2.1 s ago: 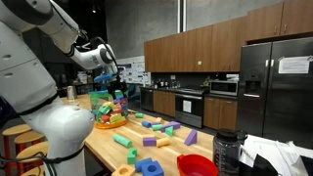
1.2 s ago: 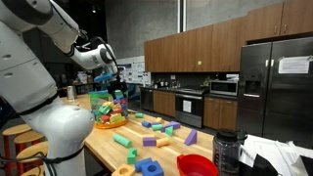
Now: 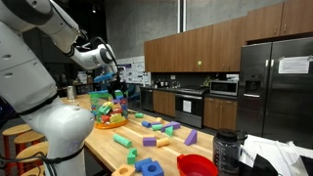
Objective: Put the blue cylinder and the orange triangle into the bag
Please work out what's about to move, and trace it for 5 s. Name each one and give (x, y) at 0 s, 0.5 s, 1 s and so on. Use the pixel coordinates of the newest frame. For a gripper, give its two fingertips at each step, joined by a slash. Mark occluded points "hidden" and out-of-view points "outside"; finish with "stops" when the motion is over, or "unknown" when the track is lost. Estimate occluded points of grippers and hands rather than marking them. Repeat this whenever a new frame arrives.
gripper: (126, 98)/(116, 99) (126, 101)/(117, 103) (131, 109)/(122, 111) (133, 120)/(125, 120) (136, 123)/(128, 122) (139, 122)/(130, 120) (139, 121)/(131, 120) (135, 120)/(128, 119) (133, 115)/(126, 114) (143, 111)/(137, 109) (149, 115)/(143, 112)

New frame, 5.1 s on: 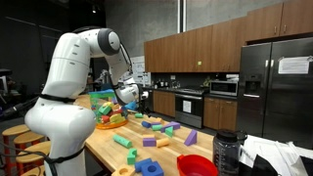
blue cylinder block: (146, 124) (146, 124) (146, 124) (146, 124) (146, 124) (146, 124) (146, 124) (144, 125) (142, 126) (141, 126) (140, 121)
gripper: (150, 116)/(144, 114) (149, 118)/(143, 115) (149, 118)/(143, 115) (147, 118)/(142, 115) (142, 119)/(138, 115) (146, 116)/(142, 111) (151, 121)/(148, 117) (150, 126)/(148, 122) (145, 128)/(143, 124) (143, 128)/(141, 125) (142, 125)/(140, 122)

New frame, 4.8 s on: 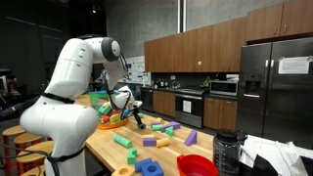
blue cylinder block: (141, 126) (138, 114) (135, 103) (129, 87) (119, 86) (108, 93) (105, 92) (102, 98) (101, 101) stops
gripper: (143, 127)/(141, 124) (141, 120)/(138, 117) (137, 106)/(134, 104) (131, 89)/(128, 88) (122, 88)/(118, 87) (113, 95)/(107, 93) (109, 94)/(102, 91) (107, 88)/(100, 85) (109, 87)/(102, 84) (115, 85)/(108, 82) (133, 86)/(128, 82)

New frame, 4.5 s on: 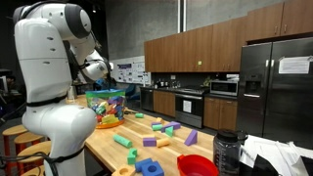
gripper: (116, 85)/(109, 81) (135, 87)/(129, 83) (149, 98)/(145, 95) (152, 104)/(148, 102) (151, 106)/(148, 103) (152, 106)/(148, 103) (152, 106)/(148, 103) (156, 107)/(154, 105) (161, 112)/(159, 111) (159, 116)/(157, 115) (157, 116)/(155, 114)

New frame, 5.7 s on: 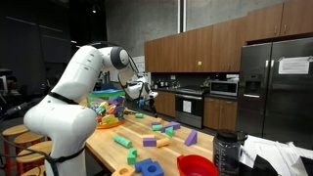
orange triangle block: (159, 121) (159, 121) (159, 121) (159, 121) (160, 122) (161, 122) (162, 122) (160, 116) (152, 112) (146, 108) (142, 102)
gripper: (156, 117)/(154, 114) (161, 115)/(158, 112) (162, 117)/(160, 114) (162, 120)/(159, 117) (163, 122)/(160, 120) (161, 122)/(159, 121) (160, 122)/(159, 122) (160, 116)/(158, 116) (154, 112)/(152, 113) (144, 108)/(142, 108) (142, 100)/(139, 99)

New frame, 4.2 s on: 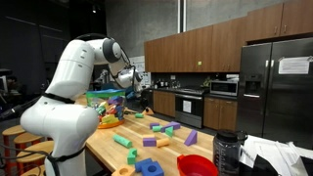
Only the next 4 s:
orange triangle block: (148, 111) (144, 106) (141, 100) (137, 95) (130, 93) (123, 91) (118, 92) (118, 95) (117, 98)
gripper: (149, 112)/(148, 112) (143, 105)/(141, 104) (141, 98)/(139, 97) (139, 95)/(136, 95) (131, 92)/(128, 92) (125, 88)/(122, 87) (120, 91)/(117, 88) (106, 85)/(102, 82) (115, 82)/(110, 79)

